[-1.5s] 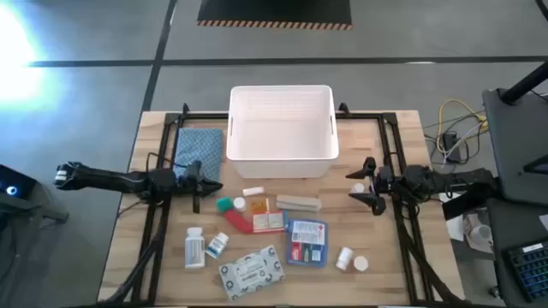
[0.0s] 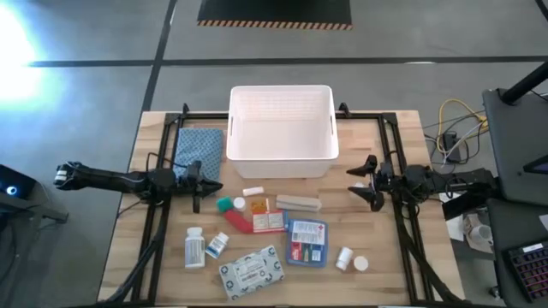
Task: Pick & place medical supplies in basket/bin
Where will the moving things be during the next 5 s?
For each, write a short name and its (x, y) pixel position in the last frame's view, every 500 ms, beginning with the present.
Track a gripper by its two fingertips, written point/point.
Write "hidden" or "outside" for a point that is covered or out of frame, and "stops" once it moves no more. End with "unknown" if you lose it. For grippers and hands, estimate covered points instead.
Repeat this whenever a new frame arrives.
small white pill bottle: (357, 191) hidden hidden hidden hidden hidden hidden hidden hidden (323, 151) (308, 155)
robot's right gripper: (348, 187)/(346, 173) (359, 167)/(351, 165) (352, 182)/(358, 175) (348, 193)/(361, 182) (353, 194)/(368, 183) (351, 196)/(365, 187) (351, 195)/(364, 186) (352, 195)/(362, 188) (343, 208)/(347, 202) (316, 154)/(318, 148) (304, 135)/(313, 123)

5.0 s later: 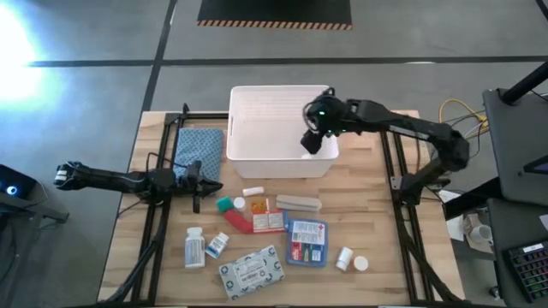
robot's left gripper: (224, 188)/(224, 188) (223, 185)/(223, 185) (224, 176)/(224, 176) (230, 197)/(230, 197) (243, 233)/(243, 233) (237, 206)/(237, 207) (233, 200)/(236, 213) (238, 195)/(241, 209) (241, 198)/(244, 212) (240, 201)/(242, 211) (253, 199)/(255, 208)
robot's right gripper: (304, 135)/(313, 123) (304, 137)/(314, 120) (324, 152)/(336, 135) (353, 161)/(367, 147) (358, 168)/(373, 156) stops

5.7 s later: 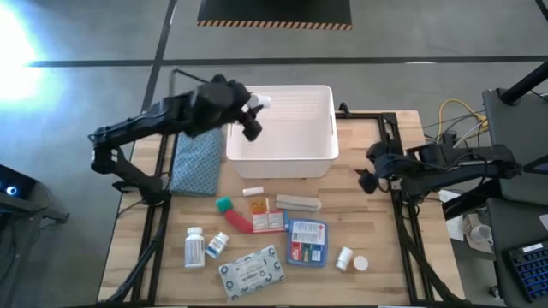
small white pill bottle: (259, 101) (254, 119) (249, 138) (246, 149) stops
amber pill bottle with white cap: (358, 264) (358, 264) (358, 264) (358, 264) (358, 264) (358, 264) (358, 264) (356, 265) hidden hidden (329, 155)
robot's left gripper: (254, 97)/(261, 105) (253, 113)/(261, 128) (239, 98)/(249, 114) (240, 129)/(249, 143) (243, 145)/(251, 161) (242, 163)/(248, 180) (242, 164)/(248, 180) (241, 163)/(248, 179) (239, 163)/(246, 179) (234, 168)/(240, 184) (229, 180)/(235, 196)
robot's right gripper: (356, 171)/(366, 158) (356, 183)/(362, 166) (369, 215)/(374, 198) (391, 255)/(385, 234) (376, 277)/(372, 253) (364, 272)/(365, 249) (360, 272)/(359, 249) (357, 270)/(356, 251) (355, 263)/(355, 251) (348, 239)/(352, 229) (324, 155)/(332, 147)

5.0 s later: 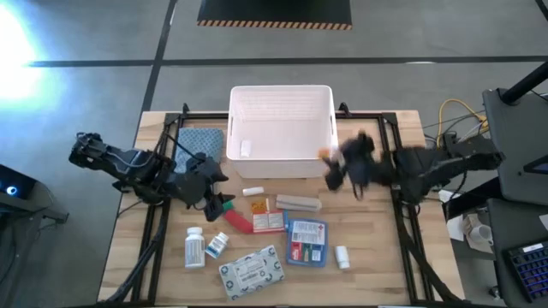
small orange packet: (259, 206) (259, 206) (259, 206) (259, 205) (259, 201) (259, 194) stops
robot's left gripper: (229, 180)/(235, 196) (222, 196)/(231, 208) (234, 189)/(240, 204) (247, 185)/(251, 200) (248, 191)/(252, 203) (245, 185)/(248, 195) (250, 183)/(254, 193) (255, 197)/(258, 206) (238, 180)/(243, 189) (240, 176)/(245, 185) (244, 177)/(247, 186)
robot's right gripper: (324, 155)/(332, 147) (307, 127)/(317, 116) (316, 125)/(326, 104) (351, 129)/(363, 109) (340, 132)/(353, 114) (332, 135)/(345, 118) (334, 134)/(346, 117) (335, 133)/(348, 116) (340, 132)/(353, 115) (341, 131)/(355, 114) (342, 128)/(357, 113)

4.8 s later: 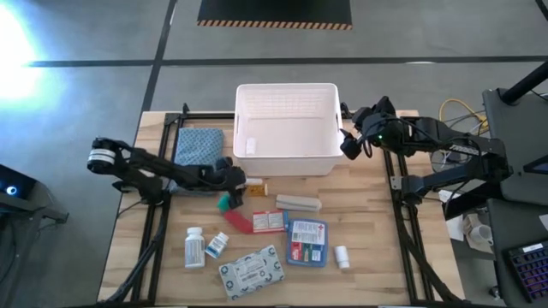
small white tube: (252, 181) (249, 186) (247, 190) (254, 177) (268, 117) hidden hidden hidden hidden hidden hidden
small orange packet: (258, 190) (259, 193) (260, 197) (264, 204) stops
robot's left gripper: (244, 178)/(246, 187) (246, 181)/(248, 187) (240, 191)/(240, 193) (249, 177)/(250, 179) (260, 121)/(262, 124) (238, 131)/(246, 147) (210, 192)/(224, 202) (216, 207)/(229, 215) (216, 204)/(229, 212) (223, 197)/(235, 206) (222, 195)/(232, 205)

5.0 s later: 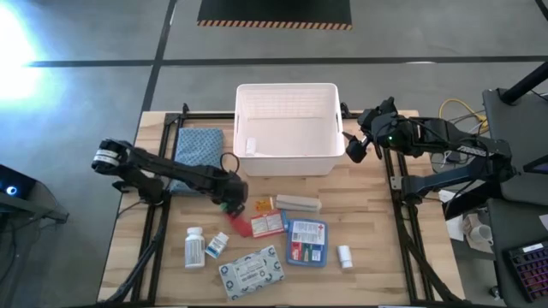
green bandage roll: (228, 204) (229, 205) (230, 205) hidden (253, 182) hidden hidden (265, 157) stops
red bandage roll: (239, 223) (239, 223) (241, 216) (244, 207) stops
robot's left gripper: (222, 195)/(232, 205) (220, 202)/(231, 211) (219, 201)/(230, 209) (233, 197)/(239, 201) (254, 144)/(260, 150) (257, 106)/(269, 118) (236, 162)/(246, 177) (235, 206)/(246, 218) (235, 206)/(247, 215) (233, 207)/(244, 216) (232, 209)/(242, 220)

